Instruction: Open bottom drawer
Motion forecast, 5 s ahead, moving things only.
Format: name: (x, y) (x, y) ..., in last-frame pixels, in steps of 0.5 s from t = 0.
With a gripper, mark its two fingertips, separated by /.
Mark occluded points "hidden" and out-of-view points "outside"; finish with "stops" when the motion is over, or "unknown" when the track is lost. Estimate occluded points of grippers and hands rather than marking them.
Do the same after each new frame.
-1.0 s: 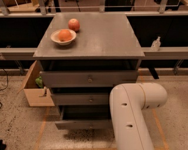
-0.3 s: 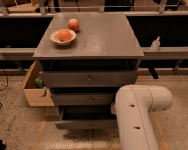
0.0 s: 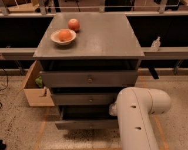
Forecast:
robot gripper: (120, 117)/(126, 117) (118, 119)/(124, 119) (116, 120)/(122, 120) (113, 121)/(119, 121) stops

